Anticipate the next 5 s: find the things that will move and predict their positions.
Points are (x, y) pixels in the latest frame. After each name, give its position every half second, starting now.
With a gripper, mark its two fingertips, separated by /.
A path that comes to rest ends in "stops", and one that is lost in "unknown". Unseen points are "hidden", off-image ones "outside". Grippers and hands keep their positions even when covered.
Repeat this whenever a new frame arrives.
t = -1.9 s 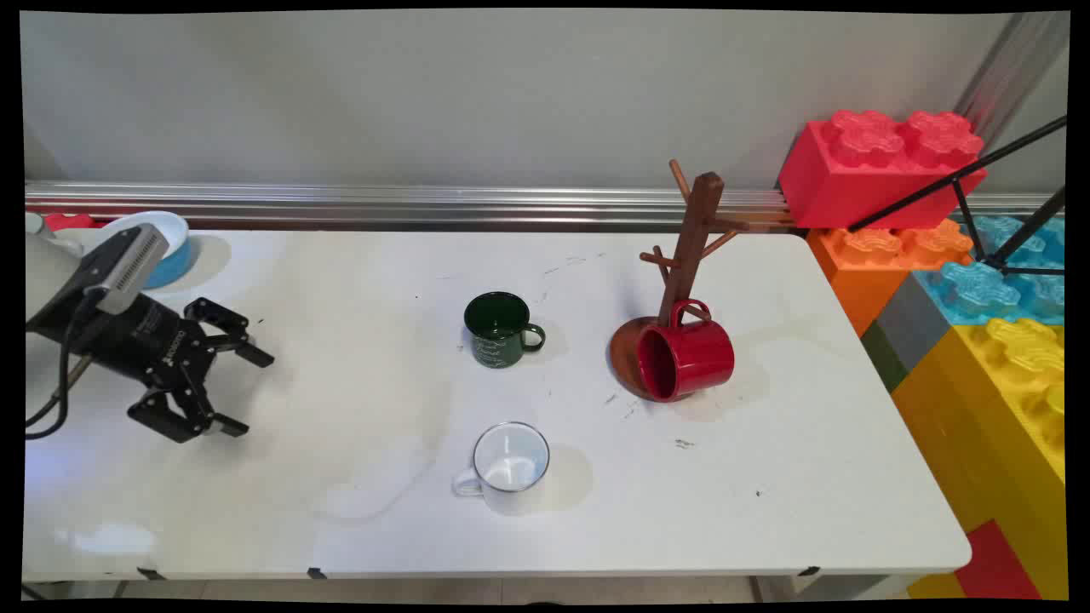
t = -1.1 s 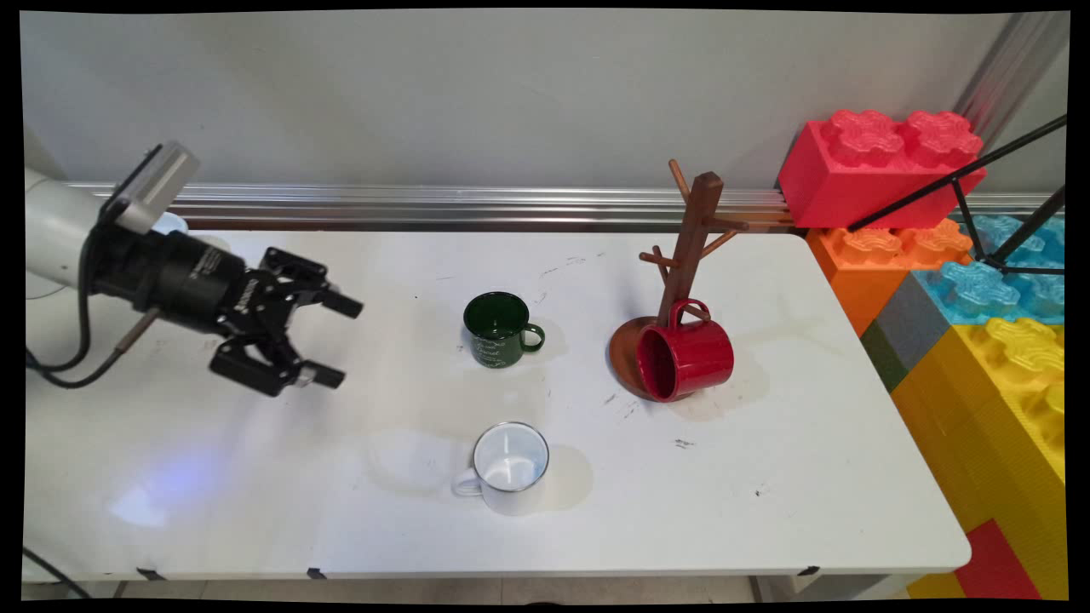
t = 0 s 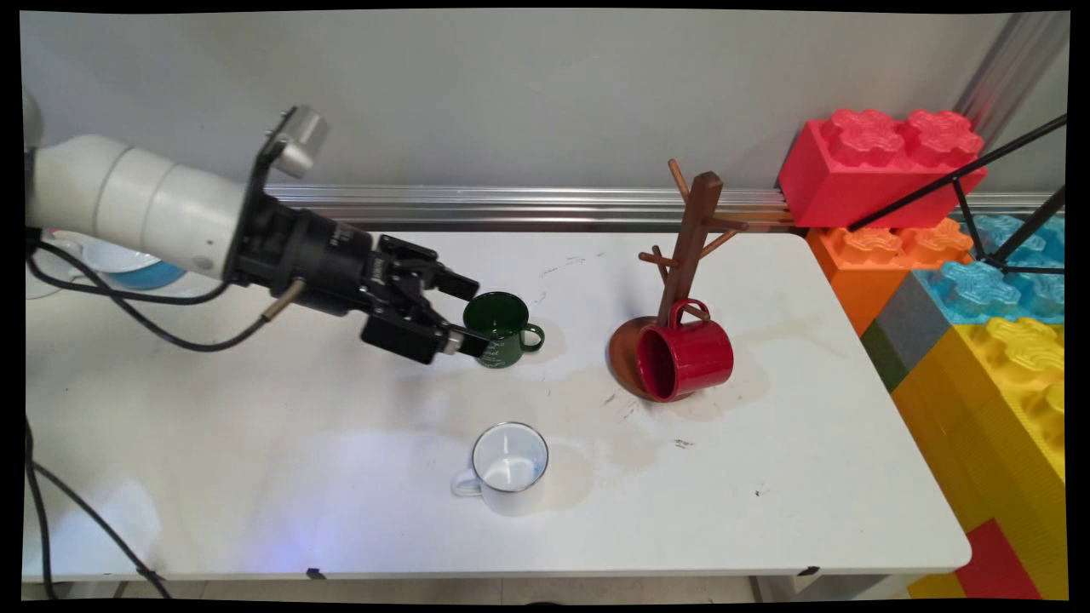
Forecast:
black robot gripper: (487, 347)/(475, 289) (540, 358)/(519, 311) (598, 371)/(562, 329) (630, 375)/(594, 339) (662, 379)/(626, 350) (692, 383)/(656, 359) (701, 377)/(665, 357) (710, 371)/(674, 355) (714, 365)/(682, 353) (712, 358)/(689, 350) (709, 351)/(696, 347)

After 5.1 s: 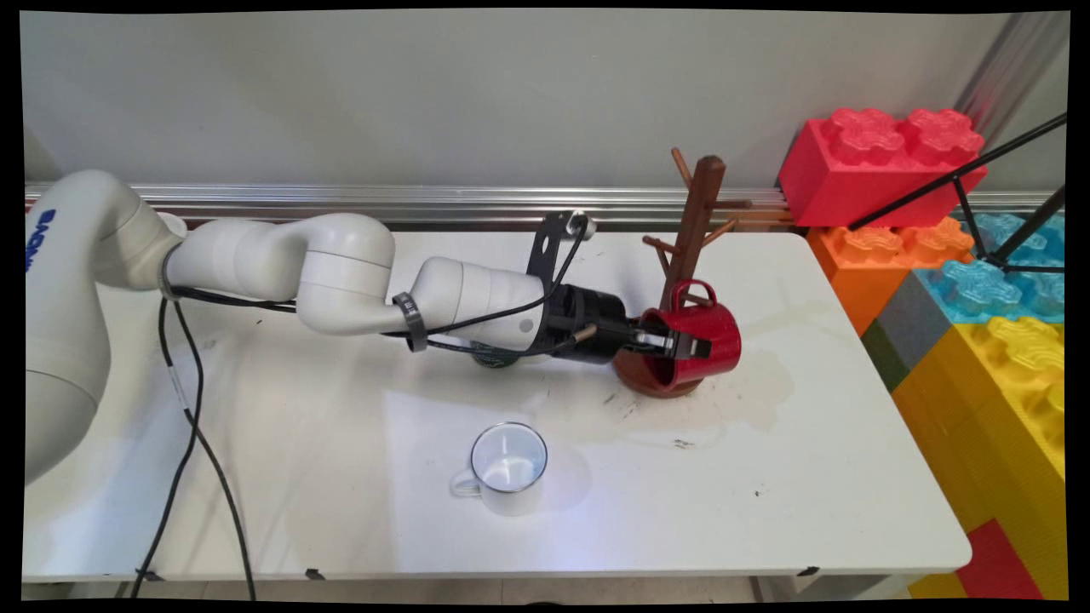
red mug: (693, 339) (702, 358) (716, 381) (700, 384) (664, 376) (606, 369) (585, 351) (556, 324) (528, 298) (513, 298) (485, 317)
black robot gripper: (708, 349)/(698, 346) (717, 370)/(707, 365) (730, 396)/(720, 389) (713, 401)/(704, 394) (674, 398)/(666, 390) (616, 395)/(610, 387) (595, 378)/(591, 370) (568, 353)/(564, 346) (540, 329)/(538, 322) (517, 332)/(516, 325) (484, 352)/(484, 344)

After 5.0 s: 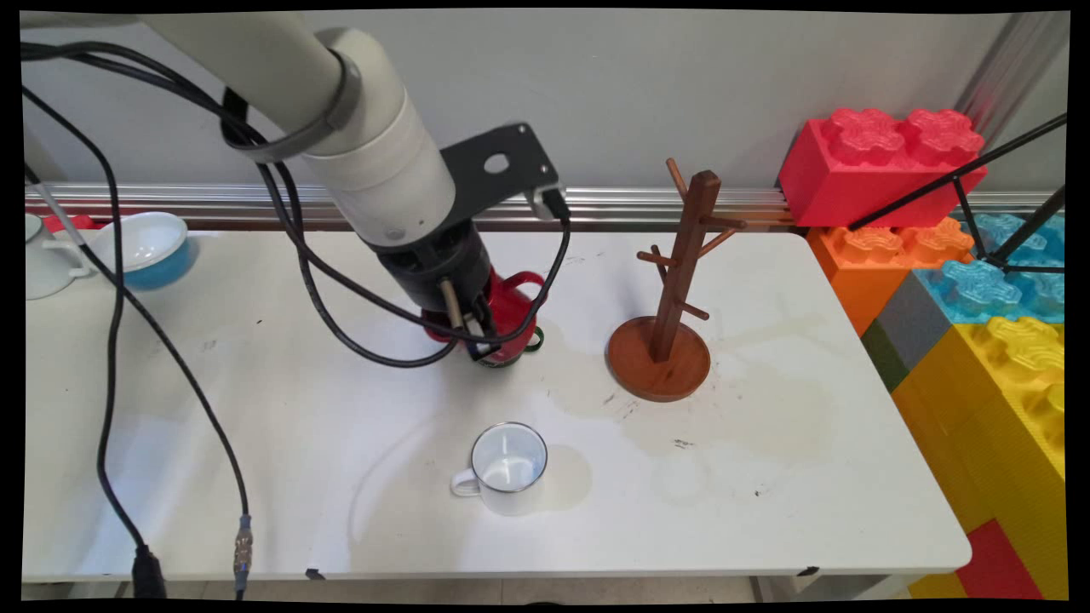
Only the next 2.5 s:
red mug: (485, 317) (448, 335) (422, 352) (416, 366) (422, 376) (427, 385)
black robot gripper: (484, 352)/(484, 344) (444, 371)/(446, 363) (417, 388)/(421, 378) (411, 402)/(416, 391) (418, 413)/(422, 402) (424, 422)/(427, 410)

